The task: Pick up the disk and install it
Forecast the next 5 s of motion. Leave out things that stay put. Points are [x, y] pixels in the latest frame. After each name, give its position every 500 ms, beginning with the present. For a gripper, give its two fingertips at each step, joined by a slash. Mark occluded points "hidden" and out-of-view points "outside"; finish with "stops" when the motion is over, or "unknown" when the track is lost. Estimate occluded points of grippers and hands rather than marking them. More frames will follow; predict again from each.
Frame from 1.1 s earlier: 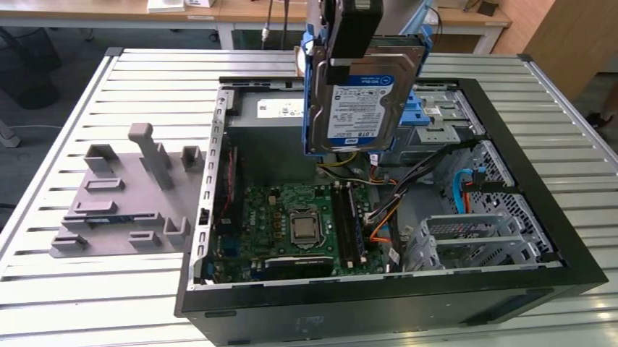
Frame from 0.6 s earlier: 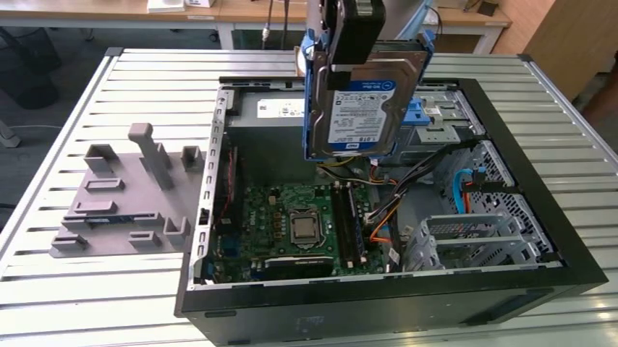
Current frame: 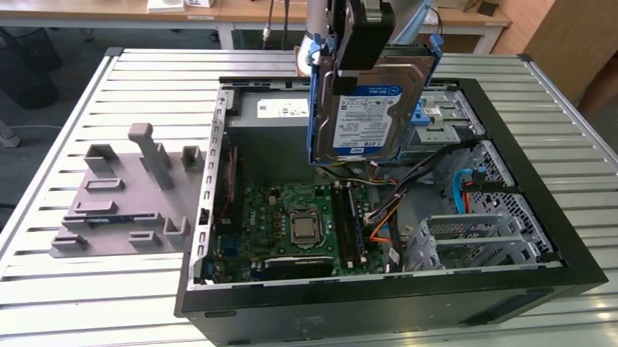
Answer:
hard drive in blue caddy: [368, 109] [370, 115] [373, 120] [381, 120] [384, 128] [390, 133] [400, 136] [404, 139] [410, 146] [416, 153] [420, 155]
gripper: [339, 75]/[343, 93] [340, 81]/[344, 100] [342, 85]/[346, 104] [351, 86]/[356, 104] [353, 93]/[358, 112] [358, 100]/[362, 119] [370, 100]/[375, 120] [373, 103]/[378, 123] [376, 113]/[382, 134] [388, 117]/[395, 138] [396, 121]/[403, 143]

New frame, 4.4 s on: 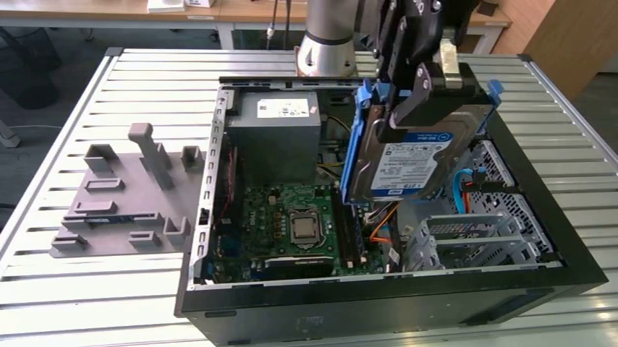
hard drive in blue caddy: [415, 152] [419, 154] [423, 156] [427, 158] [432, 161] [438, 165] [443, 168] [451, 171] [463, 175] [476, 178] [488, 182]
gripper: [385, 117]/[391, 138] [395, 121]/[402, 142] [396, 121]/[403, 143] [396, 122]/[403, 143] [396, 122]/[403, 144] [397, 125]/[404, 147] [405, 132]/[413, 155] [422, 136]/[430, 160] [430, 145]/[439, 168] [451, 145]/[461, 169] [464, 146]/[475, 169]

